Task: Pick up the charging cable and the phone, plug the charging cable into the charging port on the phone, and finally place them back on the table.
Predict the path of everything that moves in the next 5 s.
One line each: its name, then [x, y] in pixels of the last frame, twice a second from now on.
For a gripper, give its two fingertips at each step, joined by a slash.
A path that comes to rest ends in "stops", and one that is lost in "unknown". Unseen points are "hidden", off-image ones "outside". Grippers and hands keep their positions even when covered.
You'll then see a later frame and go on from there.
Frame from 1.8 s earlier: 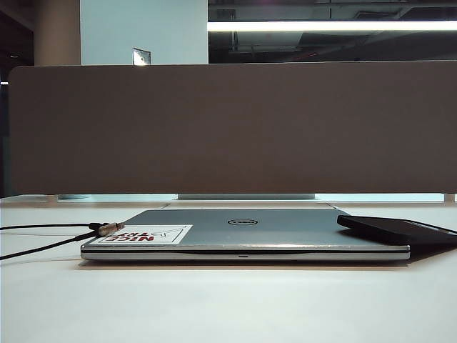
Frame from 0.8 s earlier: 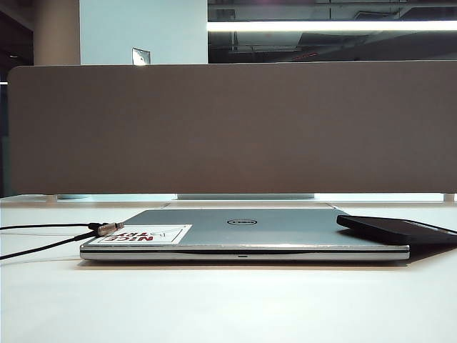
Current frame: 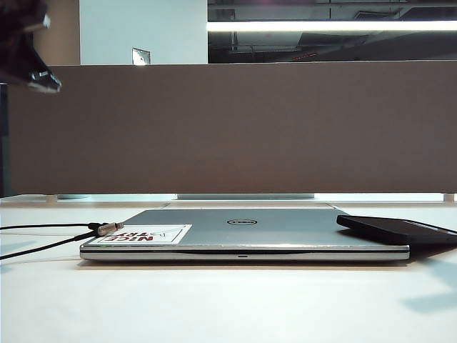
black charging cable: [63, 242] [63, 242] [63, 242] [63, 242] [63, 242] [63, 242] [63, 242] [63, 242] [63, 242] [63, 243] [63, 216]
robot's left gripper: [55, 86]/[57, 86] [54, 126]/[56, 126] [87, 184]/[102, 200] [90, 188]/[94, 213] [72, 198]/[75, 224] [75, 221]/[78, 248] [79, 217]/[83, 243] [84, 224]/[88, 251] [87, 228]/[91, 253] [92, 246]/[93, 249] [94, 231]/[94, 233]

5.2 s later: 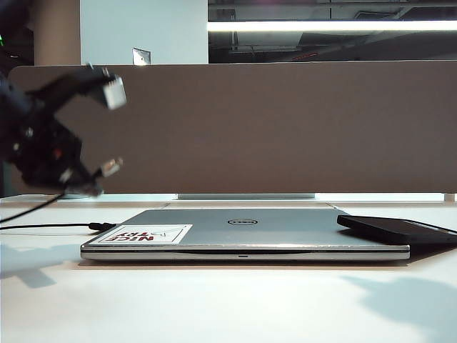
black charging cable: [63, 194] [80, 184] [98, 174] [115, 163] stops
black smartphone: [401, 229] [401, 229] [401, 229] [401, 229] [401, 229] [401, 229] [401, 229] [401, 229] [398, 229] [394, 227] [384, 224]
robot's left gripper: [97, 192]/[99, 193] [113, 151]/[116, 151] [180, 128]/[183, 126] [208, 103]/[211, 101] [208, 100]/[212, 97] [207, 104]/[211, 101] stops
robot's right gripper: outside outside outside outside outside outside [428, 125]/outside [407, 179]/[454, 229] [397, 208]/[442, 256] [387, 208]/[427, 255] [379, 205]/[415, 250]

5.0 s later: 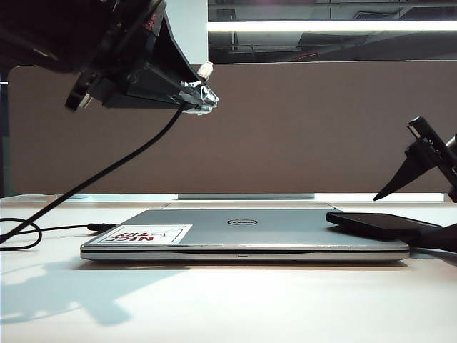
black charging cable: [116, 165] [116, 165] [116, 165] [116, 165] [116, 165] [116, 165] [116, 165] [116, 165] [116, 165] [116, 165] [115, 180]
black smartphone: [384, 224] [370, 221] [359, 215] [355, 201] [362, 190] [419, 143] [451, 162] [446, 222] [442, 223] [434, 211] [399, 165]
robot's right gripper: [379, 205]/[414, 250] [370, 201]/[400, 242] [367, 203]/[392, 238] [376, 217]/[380, 222] [385, 187]/[389, 191] [435, 118]/[440, 121] outside outside outside [450, 244]/[454, 244] [395, 167]/[399, 168]

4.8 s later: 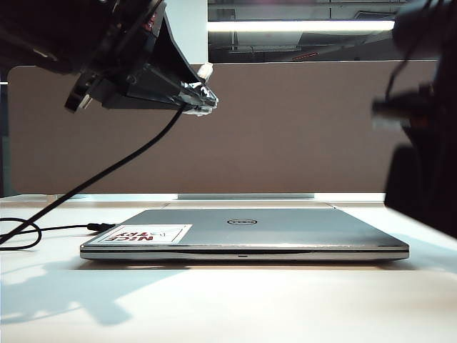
black charging cable: [116, 165] [115, 204] [115, 220] [117, 217] [120, 211] [121, 210] [121, 209] [121, 209] [122, 208] stops
black smartphone: [425, 193] [357, 121] [308, 93] [278, 91] [255, 90] [246, 91] [237, 92] [230, 88] stops
robot's left gripper: [207, 104]/[210, 102] [199, 158]/[202, 156] [202, 184]/[205, 182] [207, 176]/[211, 174] [224, 155]/[228, 152] [225, 155]/[228, 151] [227, 148]/[231, 145] [227, 148]/[231, 145] [227, 148]/[231, 145] [230, 141]/[234, 137] [233, 135]/[236, 132]
robot's right gripper: [431, 208]/[435, 209] [330, 119]/[333, 121] [282, 94]/[284, 97] [264, 98]/[265, 102] [245, 79]/[245, 83] [230, 73]/[230, 77] [222, 82]/[222, 86] [218, 79]/[218, 83] [217, 75]/[217, 79] stops

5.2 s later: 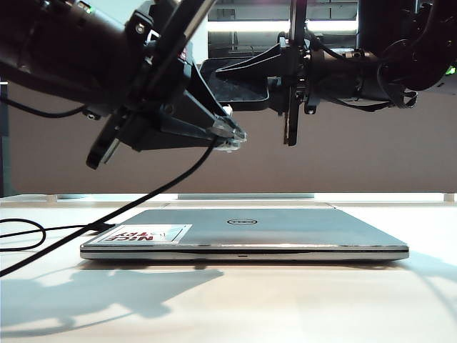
black charging cable: [126, 207] [129, 208] [131, 211] [142, 216] [155, 226] [169, 242] [215, 272] [231, 302] [228, 315] stops
black smartphone: [232, 84] [233, 84] [231, 86] [251, 89] [281, 98] [302, 126] [391, 132] [420, 156] [423, 200] [431, 223] [433, 234]
robot's left gripper: [235, 139]/[238, 135] [241, 135]/[244, 132] [233, 134]/[254, 109] [230, 137]/[256, 108] [234, 90]/[237, 87] [215, 81]/[217, 79] [192, 69]/[194, 67] stops
robot's right gripper: [218, 75]/[219, 78] [218, 74]/[218, 78] [216, 73]/[216, 77] [236, 78]/[236, 82] [275, 88]/[275, 91] [292, 120]/[293, 123] [372, 136]/[374, 139] [404, 156]/[407, 158] [413, 209]/[416, 211] [414, 223]/[417, 225] [430, 228]/[456, 239]

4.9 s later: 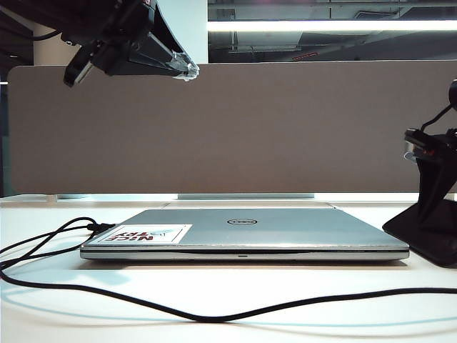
black smartphone: [433, 232] [431, 239] [429, 243] stops
robot's left gripper: [191, 72]/[194, 70] [191, 72]/[193, 71] [161, 42]/[163, 40] [112, 40]/[114, 38] [78, 58]/[80, 56] [75, 77]/[77, 76] outside outside outside stops
robot's right gripper: [422, 228]/[448, 241] [446, 179]/[448, 180] [450, 33]/[450, 33] outside outside stops

